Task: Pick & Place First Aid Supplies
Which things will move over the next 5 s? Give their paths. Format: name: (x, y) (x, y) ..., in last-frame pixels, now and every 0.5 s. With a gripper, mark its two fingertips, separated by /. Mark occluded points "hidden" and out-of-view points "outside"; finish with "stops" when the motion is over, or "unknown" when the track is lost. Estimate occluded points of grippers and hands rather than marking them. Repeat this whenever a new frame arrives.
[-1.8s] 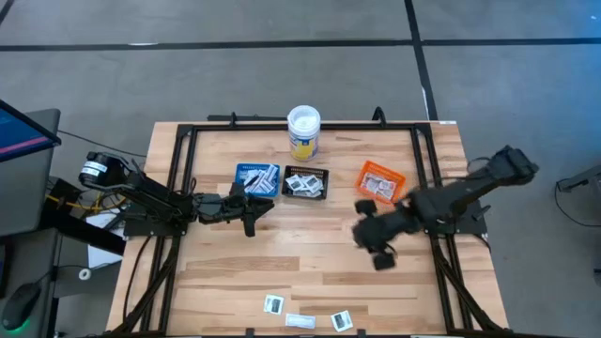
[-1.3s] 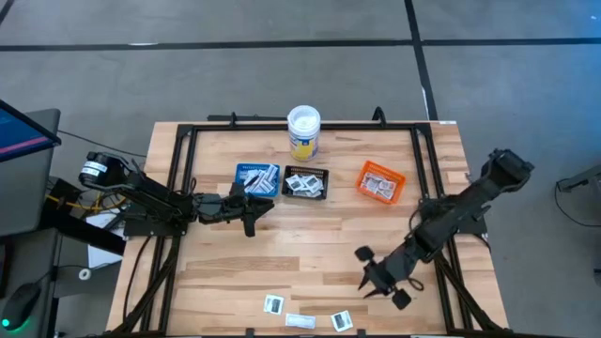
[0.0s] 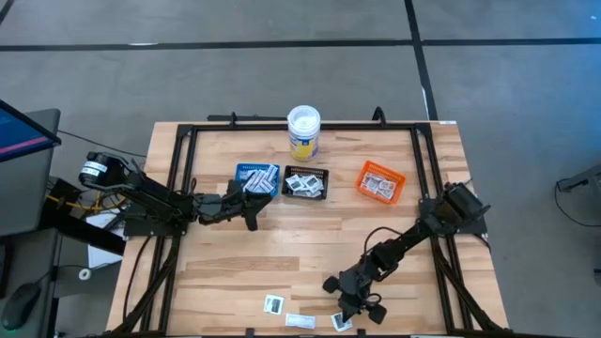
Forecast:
square white wipe packet: (342, 321) (336, 302) (328, 281) (320, 260) (318, 254) (318, 254) (318, 254) (316, 250) hidden (302, 181) (307, 177)
robot's left gripper: (271, 195)/(273, 198) (272, 196)/(273, 199) (272, 200)/(273, 203) (271, 210)/(272, 213) stops
robot's right gripper: (345, 324)/(345, 324) (339, 308)/(339, 308) (319, 249)/(319, 249) (317, 246)/(317, 246) (310, 250)/(308, 242) (312, 248)/(311, 241) (311, 248)/(310, 241) (309, 242)/(309, 241) (301, 204)/(301, 204) (302, 169)/(303, 169) (308, 180)/(310, 176)

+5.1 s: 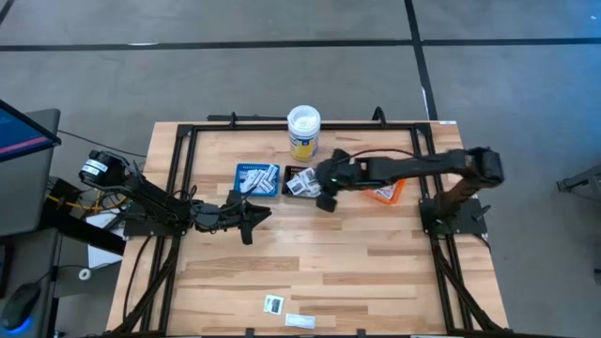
square white wipe packet: (273, 304) (273, 304) (273, 304) (273, 304) (273, 305) (274, 304) (280, 291) (290, 269) stops
robot's left gripper: (271, 210)/(272, 213) (278, 218)/(278, 222) (293, 282)/(293, 287) (275, 290)/(275, 298) (274, 295)/(274, 304) (272, 298)/(271, 302) (286, 275)/(286, 275) (298, 238)/(299, 238) (303, 251)/(303, 257) (299, 254)/(299, 264) (298, 257)/(298, 263)
robot's right gripper: (316, 181)/(317, 177) (351, 203)/(352, 198) (362, 210)/(362, 205) (361, 211)/(361, 206) (361, 213)/(361, 208) (361, 213)/(361, 208) (361, 213)/(361, 208) (359, 214)/(359, 209) stops

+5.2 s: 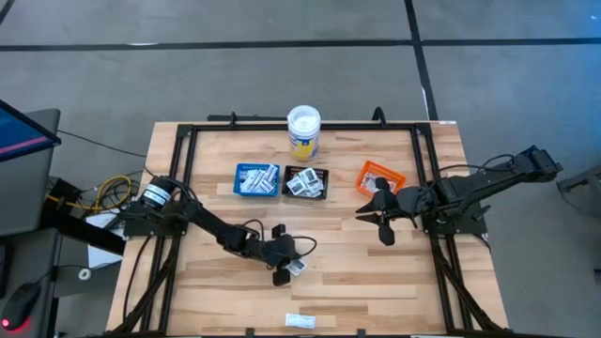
square white wipe packet: (296, 266) (298, 263) (298, 263) (298, 262) (299, 260) (299, 258) (298, 259) (297, 260) (297, 260) (300, 238) (305, 187)
robot's left gripper: (299, 259)/(299, 259) (302, 255)/(302, 255) (303, 253)/(303, 254) (297, 246)/(299, 254) (298, 246)/(299, 255) (299, 249)/(299, 250) (301, 249)/(301, 250) (297, 256)/(298, 266) (296, 259)/(296, 268) (301, 255)/(301, 259) (310, 187)/(311, 192)
robot's right gripper: (356, 217)/(356, 212) (356, 217)/(356, 212) (356, 217)/(356, 212) (356, 217)/(356, 212) (356, 217)/(356, 212) (356, 217)/(356, 212) (346, 222)/(346, 217) (339, 226)/(339, 221) stops

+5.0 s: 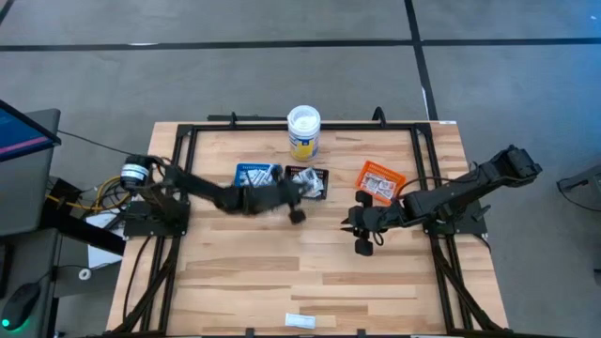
long white wrapped bandage: (300, 321) (300, 321) (300, 321) (300, 321) (300, 321) (304, 307) (314, 273) (304, 239) (268, 196) (261, 185) (258, 179)
robot's left gripper: (310, 187)/(311, 192) (307, 181)/(310, 189) (309, 253)/(308, 264) (311, 297)/(308, 308) (308, 312)/(304, 323) (307, 309)/(305, 313) (319, 273)/(319, 273) (312, 241)/(312, 242) (270, 183)/(270, 183) (262, 175)/(266, 179) (270, 185)/(272, 189)

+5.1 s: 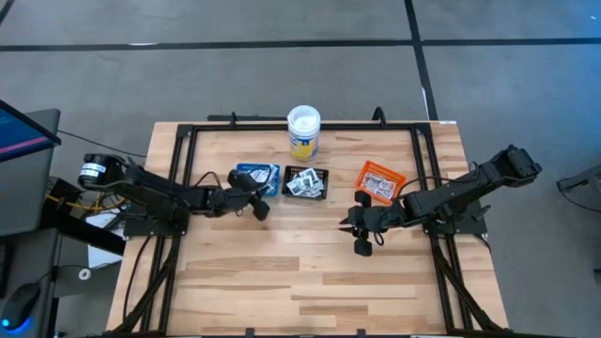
robot's left gripper: (267, 184)/(270, 187) (256, 174)/(258, 175) (264, 190)/(265, 191) (259, 188)/(259, 188) (258, 178)/(258, 178) (275, 197)/(275, 197) (257, 192)/(257, 193) (241, 186)/(241, 187) (235, 178)/(235, 178) stops
robot's right gripper: (340, 229)/(340, 224) (340, 229)/(340, 224) (340, 228)/(340, 224) (340, 228)/(340, 224) (340, 228)/(340, 224) (345, 225)/(344, 220) (377, 211)/(377, 206) (381, 238)/(379, 233) (375, 224)/(374, 219) (373, 216)/(372, 211) (376, 223)/(374, 218)

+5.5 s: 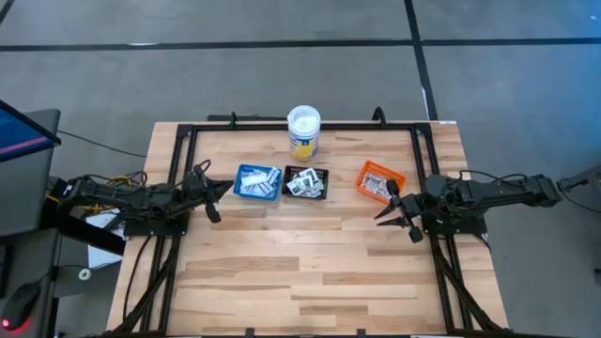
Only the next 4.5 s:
robot's right gripper: (376, 224)/(374, 219) (378, 225)/(375, 220) (370, 216)/(369, 211) (373, 218)/(371, 213) (371, 225)/(370, 220) (371, 222)/(370, 217) (373, 219)/(372, 214) (372, 216)/(371, 211) (371, 209)/(370, 204) (371, 209)/(370, 204)

